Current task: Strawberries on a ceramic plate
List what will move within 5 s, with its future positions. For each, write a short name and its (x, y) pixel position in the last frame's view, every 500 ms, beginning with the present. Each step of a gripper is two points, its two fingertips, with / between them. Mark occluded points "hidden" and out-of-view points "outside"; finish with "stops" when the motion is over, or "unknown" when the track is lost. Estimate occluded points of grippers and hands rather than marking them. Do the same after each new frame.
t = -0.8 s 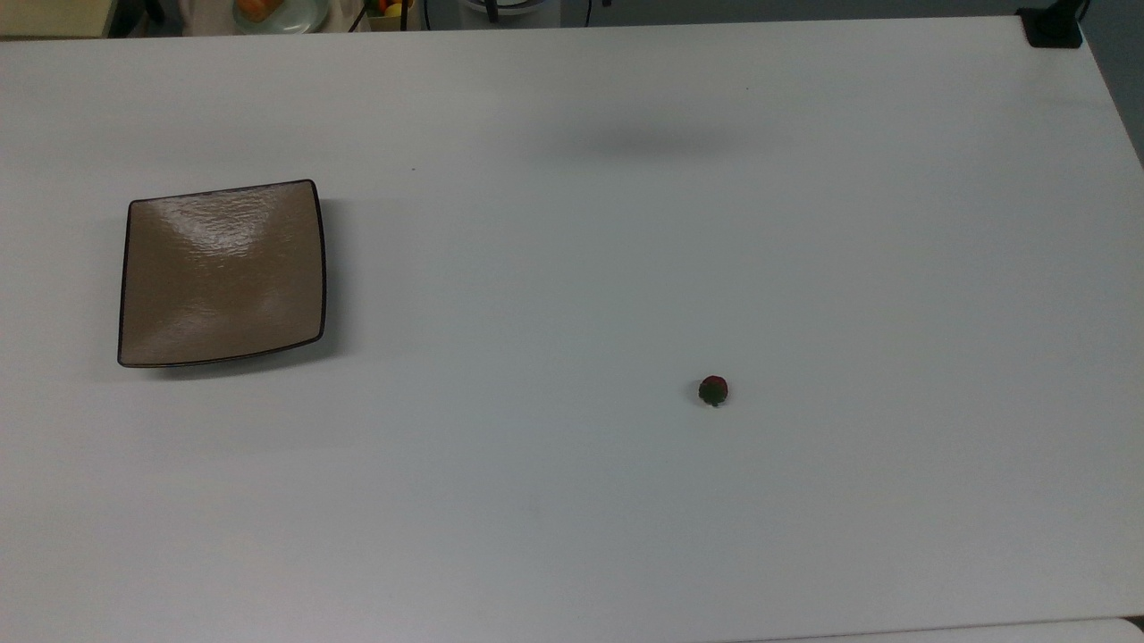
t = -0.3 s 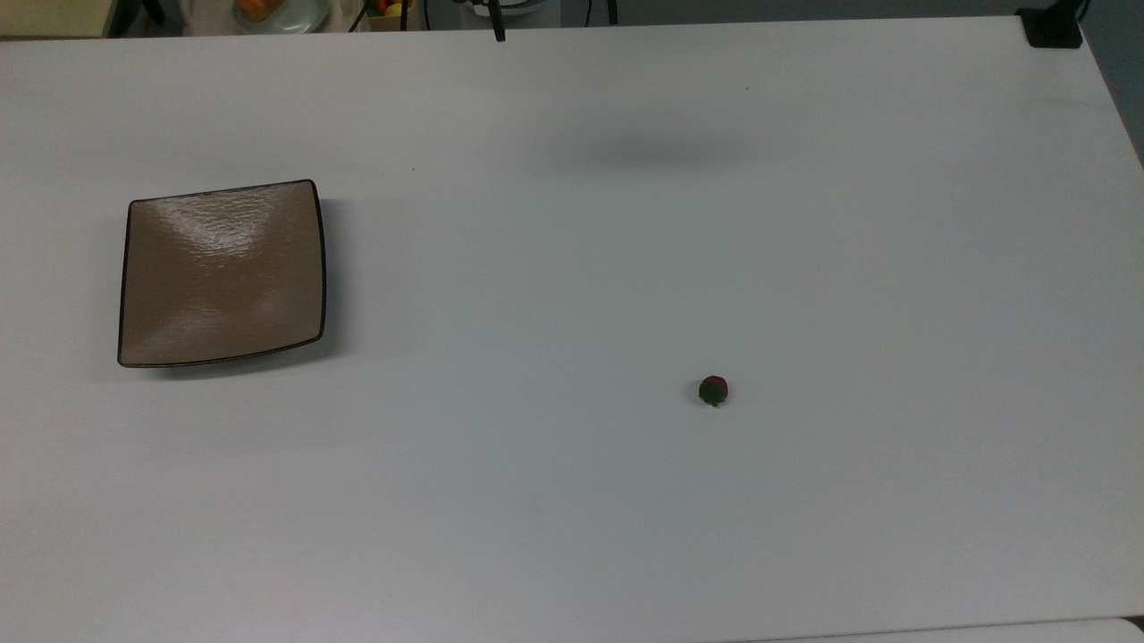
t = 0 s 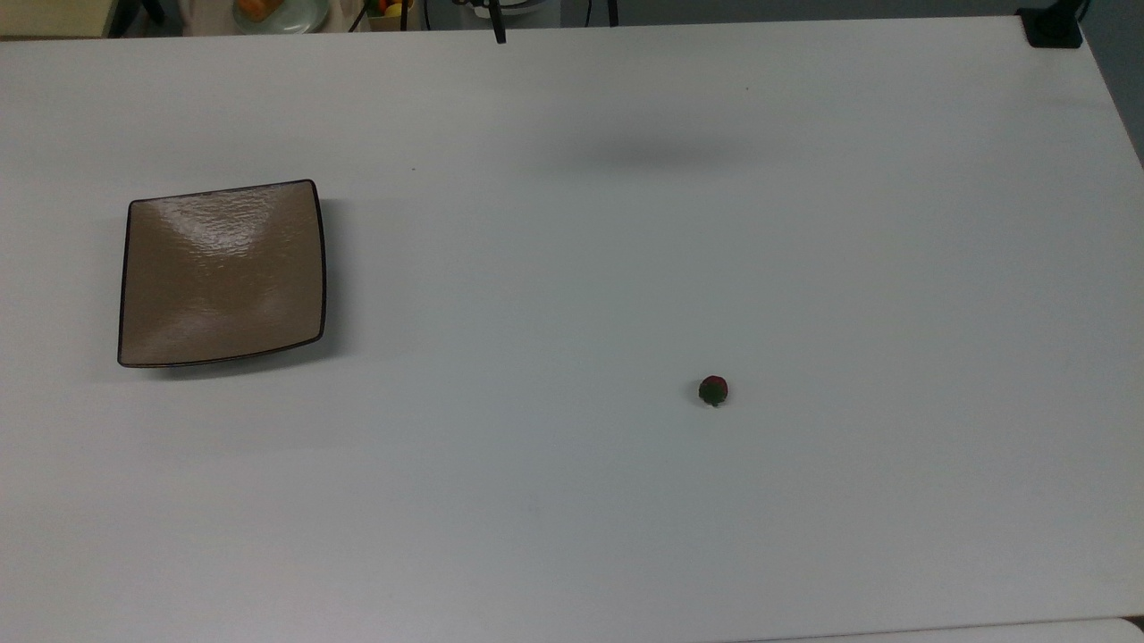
red strawberry with green top: (713, 389) (713, 389) (713, 389) (713, 389) (713, 389) (713, 389) (713, 389) (713, 389) (713, 390) (717, 388) (717, 359)
gripper: (506, 36)/(607, 22) (533, 100)/(635, 86) (587, 177)/(689, 170) (643, 252)/(743, 246) (668, 308)/(761, 300) (685, 358)/(771, 347) (683, 379)/(763, 366) (673, 388)/(748, 376) (684, 399)/(743, 388) (702, 401)/(728, 396) (705, 377)/(733, 372)

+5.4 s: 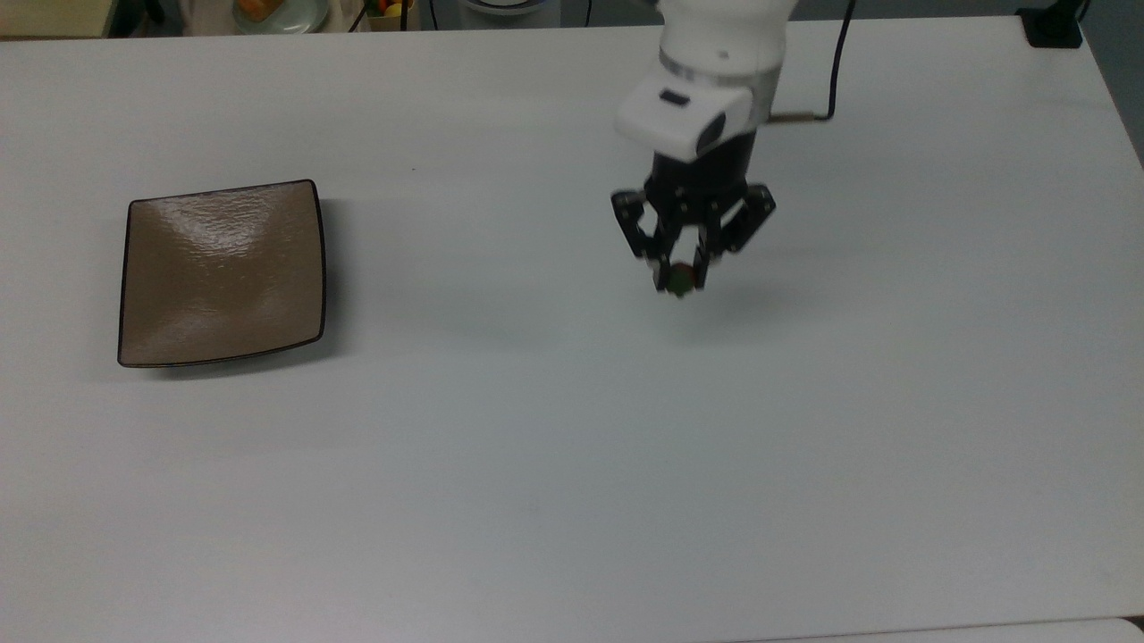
red strawberry with green top: (681, 279) (554, 100) (364, 99) (260, 159) (239, 232) (225, 274) stops
gripper: (661, 282)/(693, 281) (535, 99)/(569, 93) (351, 107)/(383, 97) (246, 169)/(276, 156) (225, 241)/(254, 229) (212, 283)/(239, 271) (180, 290)/(249, 260) (174, 239)/(259, 215) (240, 112)/(333, 93) (350, 19)/(451, 9) (452, 4)/outside

